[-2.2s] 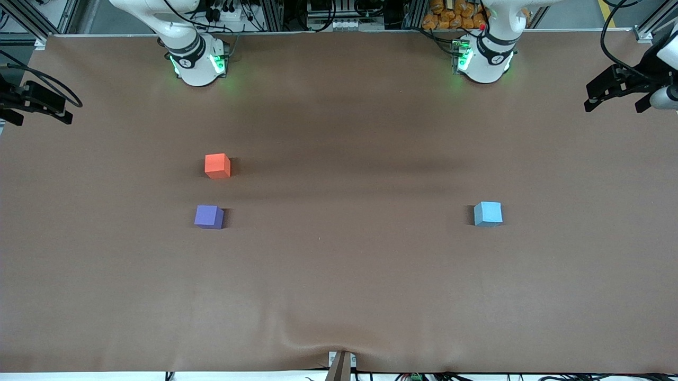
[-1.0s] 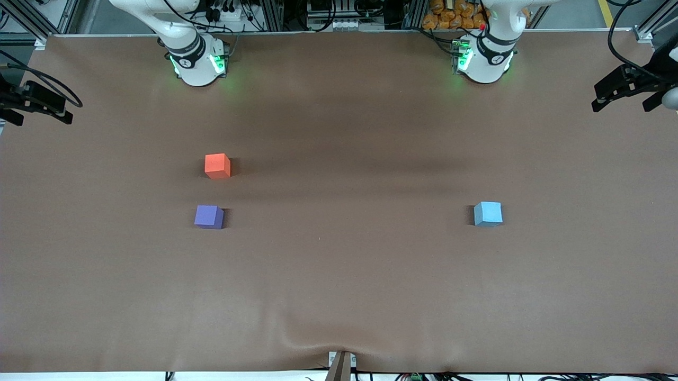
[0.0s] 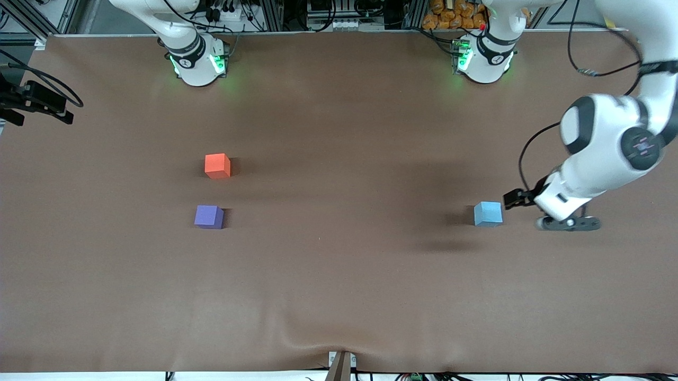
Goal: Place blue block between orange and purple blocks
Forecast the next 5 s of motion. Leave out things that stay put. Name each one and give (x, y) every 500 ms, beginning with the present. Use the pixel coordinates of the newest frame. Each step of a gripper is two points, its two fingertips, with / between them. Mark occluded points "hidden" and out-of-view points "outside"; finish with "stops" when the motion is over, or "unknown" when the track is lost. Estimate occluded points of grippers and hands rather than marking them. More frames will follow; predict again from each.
light blue block: (488, 214) (488, 214) (488, 214) (482, 215) (435, 214) (365, 211) hidden hidden hidden hidden (315, 186)
robot's left gripper: (507, 207)/(540, 207) (490, 210)/(519, 210) (481, 211)/(508, 211) (477, 211)/(500, 212) (441, 214)/(458, 218) (360, 199)/(375, 207) (310, 177)/(323, 186) (301, 177)/(326, 189) (366, 194)/(402, 199) (512, 187)/(554, 183) (574, 164)/(619, 158)
robot's right gripper: (25, 121)/(70, 120) (25, 121)/(70, 120) (25, 121)/(71, 120) (25, 122)/(71, 120) (40, 124)/(85, 120) (49, 125)/(95, 120) (93, 138)/(138, 126) (157, 166)/(196, 152) (232, 173)/(266, 163) (280, 174)/(311, 183) (306, 169)/(326, 188)

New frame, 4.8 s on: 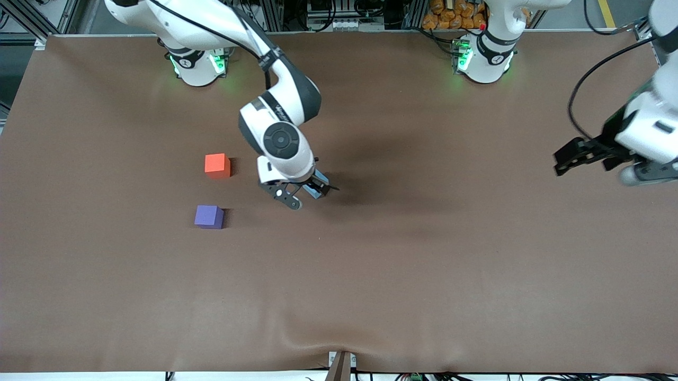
light blue block: (316, 185) (315, 186) (299, 185) (268, 184) (240, 182) (223, 185) (213, 188) (215, 191) stops
robot's left gripper: (559, 172)/(603, 166) (577, 156)/(622, 151) (600, 146)/(645, 139) (593, 140)/(639, 134) (582, 139)/(628, 134) (579, 140)/(625, 136) (576, 146)/(621, 141) (576, 150)/(622, 146) (576, 150)/(622, 146) (572, 145)/(618, 141) (572, 141)/(617, 138)
robot's right gripper: (296, 173)/(320, 189) (306, 166)/(326, 184) (307, 172)/(325, 189) (289, 185)/(302, 194) (225, 177)/(242, 180) (205, 182)/(221, 182) (204, 185)/(219, 185) (206, 189)/(221, 189) (201, 193)/(222, 193) (185, 191)/(214, 191) (115, 170)/(149, 172)

